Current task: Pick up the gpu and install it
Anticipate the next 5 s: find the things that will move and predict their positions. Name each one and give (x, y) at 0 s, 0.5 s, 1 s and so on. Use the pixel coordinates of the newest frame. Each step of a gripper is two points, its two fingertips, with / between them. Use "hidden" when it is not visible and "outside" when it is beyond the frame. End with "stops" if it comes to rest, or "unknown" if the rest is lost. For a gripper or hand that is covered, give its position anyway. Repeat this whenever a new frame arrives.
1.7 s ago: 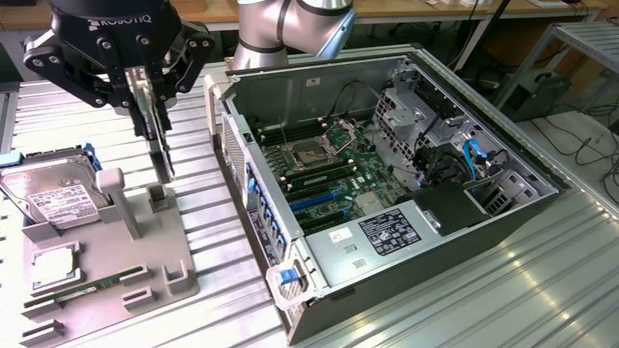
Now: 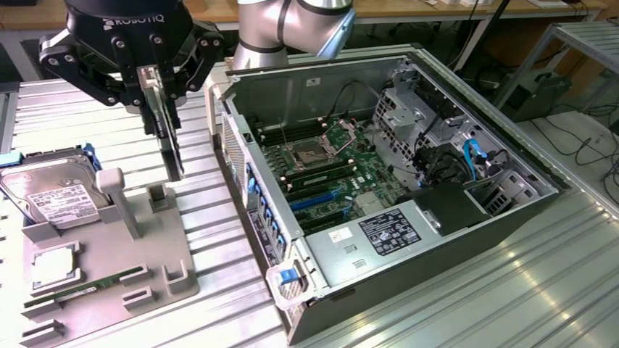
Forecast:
black graphics card: (164, 126) (168, 125) (171, 124) (173, 124) (175, 123) (179, 122) (182, 122) (185, 121) (189, 121) (192, 120) (195, 120)
gripper: (173, 125)/(155, 129) (175, 125)/(158, 128) (178, 124)/(160, 128) (181, 124)/(163, 128) (182, 124)/(165, 127) (185, 123)/(168, 127) (189, 122)/(171, 126) (191, 122)/(174, 126) (195, 121)/(178, 125) (198, 121)/(181, 124) (200, 120)/(183, 124)

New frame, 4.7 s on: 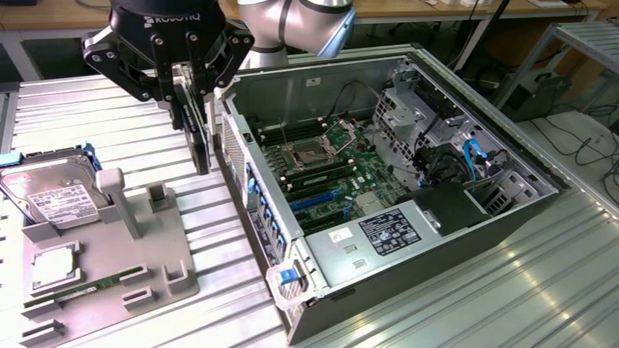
black graphics card: (193, 120) (196, 119) (199, 119) (202, 119) (205, 118) (209, 117) (212, 117) (215, 117) (218, 116) (221, 116) (224, 116)
gripper: (199, 121)/(182, 124) (202, 120)/(185, 124) (205, 120)/(188, 123) (207, 119)/(191, 123) (210, 119)/(193, 122) (213, 118)/(196, 122) (216, 118)/(199, 121) (219, 117)/(203, 121) (222, 117)/(206, 120) (225, 116)/(209, 120) (227, 116)/(211, 119)

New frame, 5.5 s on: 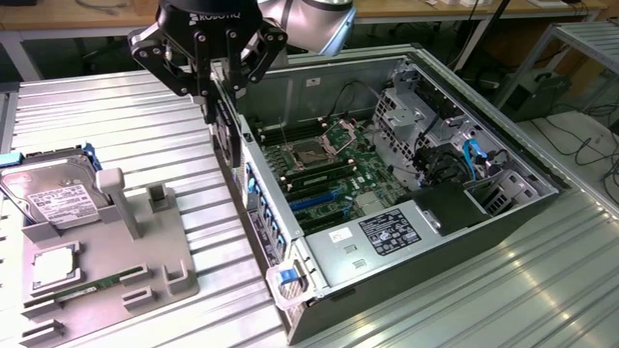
black graphics card: (226, 115) (229, 115) (232, 114) (234, 114) (236, 113) (239, 113) (242, 113) (245, 112) (248, 112) (252, 111) (255, 111)
gripper: (229, 116)/(213, 119) (231, 115)/(215, 119) (234, 115)/(218, 118) (236, 114)/(220, 118) (238, 114)/(222, 117) (240, 114)/(224, 117) (243, 113)/(228, 116) (245, 113)/(230, 116) (248, 112)/(233, 116) (251, 112)/(236, 115) (254, 111)/(239, 115)

